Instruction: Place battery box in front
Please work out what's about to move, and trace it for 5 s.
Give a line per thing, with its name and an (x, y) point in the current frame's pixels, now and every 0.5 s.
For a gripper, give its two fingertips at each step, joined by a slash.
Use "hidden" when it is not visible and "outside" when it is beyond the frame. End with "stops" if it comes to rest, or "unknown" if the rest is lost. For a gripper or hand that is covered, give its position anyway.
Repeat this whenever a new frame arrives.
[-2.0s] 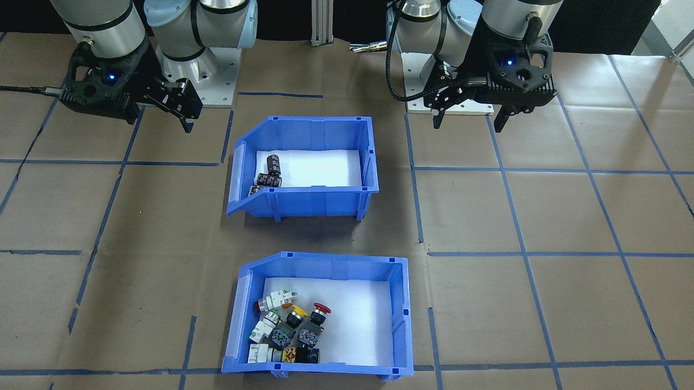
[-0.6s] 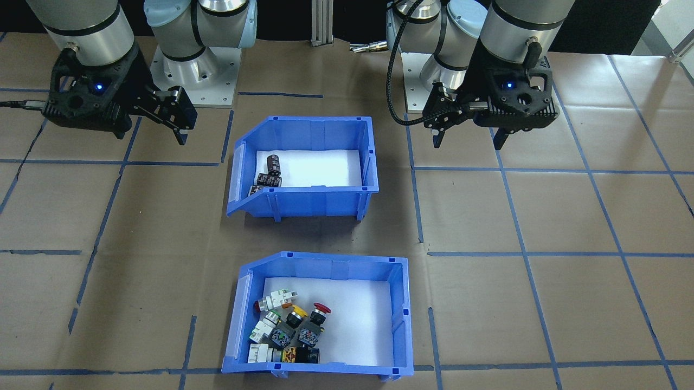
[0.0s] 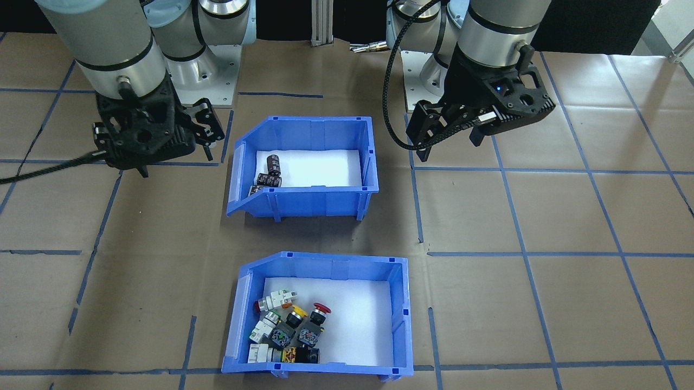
blue bin with black batteries: (305, 168) (305, 168) (305, 168) (305, 168) (305, 168) (305, 168) (305, 168) (305, 168) (319, 172) (336, 177) (348, 201)
blue bin with push buttons: (319, 314) (319, 314) (319, 314) (319, 314) (319, 314) (319, 314) (319, 314) (338, 326) (255, 321) (155, 315) (108, 291)
left gripper: (144, 177)/(209, 159) (200, 211)/(247, 186) (248, 234)/(279, 206) (295, 256)/(310, 226) (342, 277)/(340, 245) (343, 284)/(342, 254) (344, 291)/(343, 263) (342, 291)/(340, 277) (245, 283)/(248, 271) (133, 274)/(141, 262) (83, 248)/(93, 237)
right gripper: (423, 160)/(477, 145) (378, 151)/(413, 126) (361, 143)/(385, 118) (349, 135)/(363, 111) (337, 127)/(342, 104) (333, 131)/(336, 108) (330, 134)/(331, 113) (332, 134)/(333, 123) (341, 138)/(343, 129) (352, 143)/(354, 134) (363, 165)/(365, 157)

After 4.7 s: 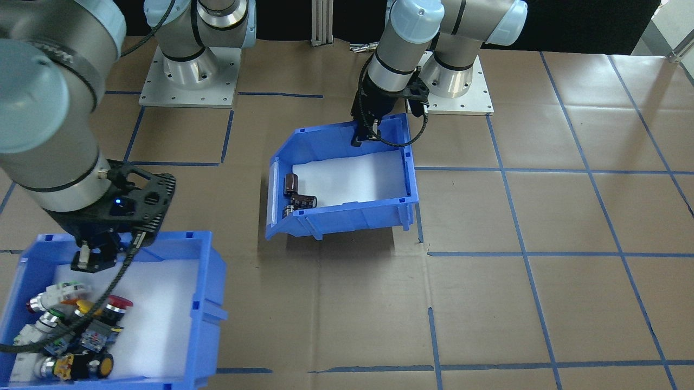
blue bin with black batteries: (344, 179) (351, 217) (359, 256) (348, 293) (320, 320) (308, 323) stops
blue bin with push buttons: (112, 312) (105, 276) (99, 240) (97, 218) (99, 216) (95, 216) (109, 206) (125, 194) (156, 183) (199, 171) (239, 162)
left gripper: (85, 270)/(95, 258) (82, 232)/(91, 222) (79, 194)/(87, 185) (79, 171)/(87, 164) (81, 171)/(89, 163) (78, 172)/(85, 164) (93, 164)/(100, 156) (111, 154)/(117, 146) (149, 143)/(153, 136) (201, 132)/(204, 125) (247, 125)/(249, 117)
right gripper: (357, 145)/(359, 136) (367, 181)/(370, 172) (377, 216)/(381, 207) (370, 252)/(375, 243) (345, 279)/(349, 266) (332, 284)/(332, 259) (363, 257)/(377, 229) (401, 224)/(432, 195) (423, 187)/(466, 166) (433, 148)/(484, 139) (439, 116)/(495, 118)

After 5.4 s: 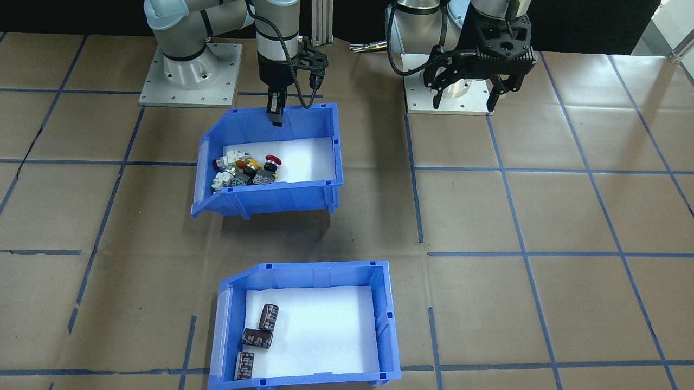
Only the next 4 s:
blue bin with push buttons: (270, 161) (278, 166) (283, 169) stops
left gripper: (275, 125)/(276, 117) (285, 131)/(286, 122) (282, 135)/(286, 121) (270, 138)/(279, 115) (221, 150)/(248, 125) (154, 165)/(206, 143) (143, 161)/(200, 146) (133, 157)/(193, 150) (126, 154)/(189, 152)
right gripper: (436, 107)/(490, 110) (439, 112)/(495, 116) (440, 116)/(496, 120) (439, 119)/(494, 123) (437, 122)/(493, 127) (436, 126)/(491, 130) (436, 130)/(492, 134) (437, 133)/(492, 137) (437, 135)/(492, 140)

